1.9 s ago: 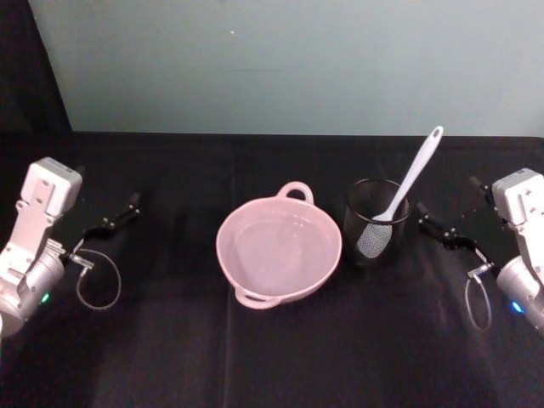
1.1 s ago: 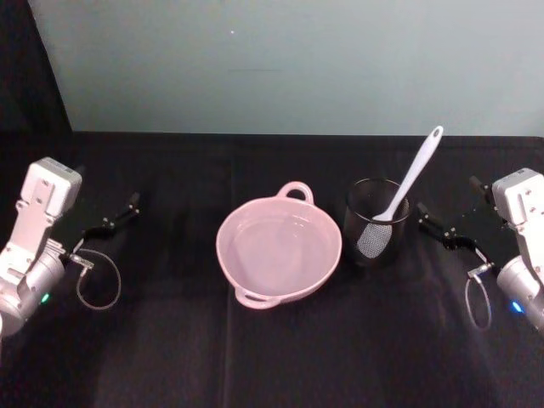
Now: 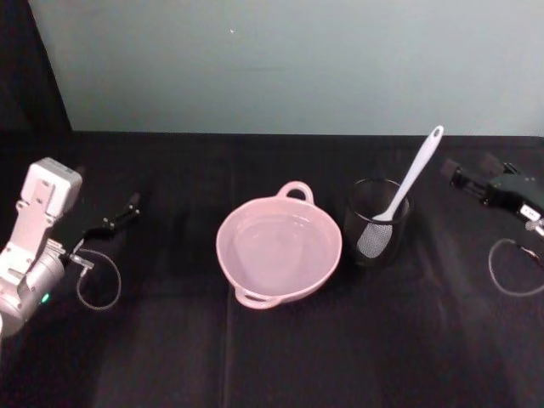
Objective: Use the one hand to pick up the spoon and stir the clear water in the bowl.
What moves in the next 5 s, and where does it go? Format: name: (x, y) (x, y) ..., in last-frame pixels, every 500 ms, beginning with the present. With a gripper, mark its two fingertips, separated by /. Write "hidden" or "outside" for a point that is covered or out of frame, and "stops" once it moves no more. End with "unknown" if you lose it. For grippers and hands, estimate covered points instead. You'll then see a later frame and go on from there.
pale silicone spatula spoon: (400, 196) (400, 196) (400, 196) (400, 196) (401, 190) (403, 180) (405, 170) (408, 133) (367, 103) (310, 145) (288, 165)
robot's right gripper: (445, 166)/(482, 160) (426, 153)/(452, 162) (409, 142)/(437, 149) (409, 141)/(434, 147) (416, 143)/(428, 146) (422, 145)/(426, 146) (423, 123)/(427, 123) (420, 78)/(425, 76) (376, 35)/(380, 32) (296, 92)/(300, 88) (278, 152)/(282, 147)

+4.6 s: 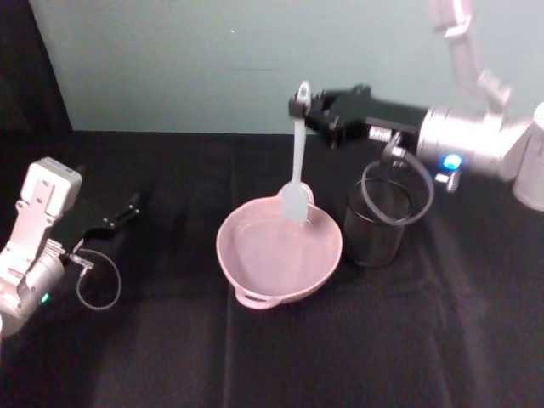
pale silicone spatula spoon: (298, 157) (286, 167) (274, 177) (291, 179) (282, 203) (261, 195) (286, 172) (307, 194) (275, 218) (264, 193) (292, 174)
robot's right gripper: (291, 109)/(296, 104) (271, 158)/(275, 153) (257, 141)/(262, 136) (284, 136)/(289, 130) (271, 165)/(275, 159) (251, 146)/(255, 141) (280, 129)/(285, 124) (299, 152)/(304, 147) (270, 173)/(274, 167) (248, 151)/(253, 146) (287, 127)/(292, 122)

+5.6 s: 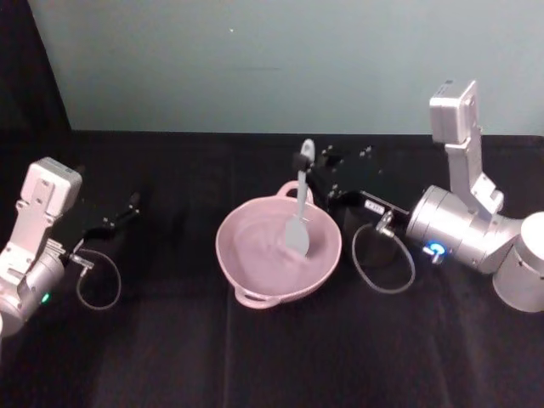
pale silicone spatula spoon: (301, 202) (272, 200) (290, 181) (304, 194) (303, 202) (303, 194) (303, 187) (297, 185) (291, 185) (284, 184) (297, 199)
robot's right gripper: (294, 161)/(299, 155) (260, 159)/(265, 154) (284, 133)/(290, 128) (307, 148)/(312, 143) (266, 173)/(271, 167) (254, 148)/(259, 143) (289, 139)/(294, 134) (284, 169)/(289, 163) (257, 160)/(262, 155) (274, 143)/(280, 138) (293, 155)/(298, 150)

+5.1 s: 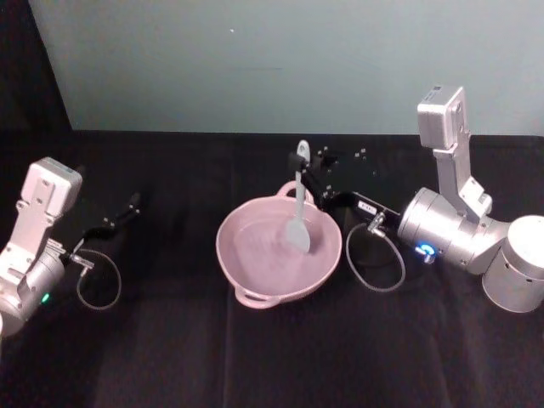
pale silicone spatula spoon: (300, 201) (266, 213) (273, 188) (291, 188) (303, 180) (312, 161) (349, 124) (386, 112) (398, 135) (399, 162) (395, 180)
robot's right gripper: (291, 160)/(296, 155) (258, 176)/(263, 170) (258, 147)/(263, 142) (292, 139)/(297, 134) (281, 159)/(287, 154) (304, 121)/(310, 116) (360, 61)/(366, 58) (407, 48)/(413, 47) (417, 74)/(423, 74) (414, 108)/(419, 107) (411, 124)/(416, 123)

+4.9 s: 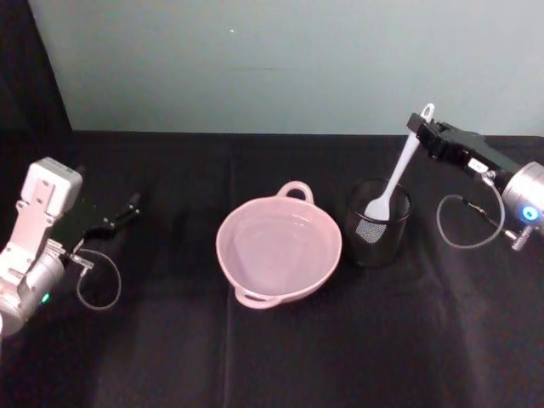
pale silicone spatula spoon: (395, 178) (392, 186) (391, 190) (391, 192) (392, 193) stops
robot's right gripper: (412, 122)/(417, 121) (408, 132)/(413, 131) (406, 137)/(410, 137) (406, 139)/(411, 139) (402, 139)/(412, 139) (393, 138)/(419, 138) (390, 140)/(424, 139) (402, 155)/(443, 141) (472, 166)/(526, 153) (501, 169)/outside (500, 169)/outside

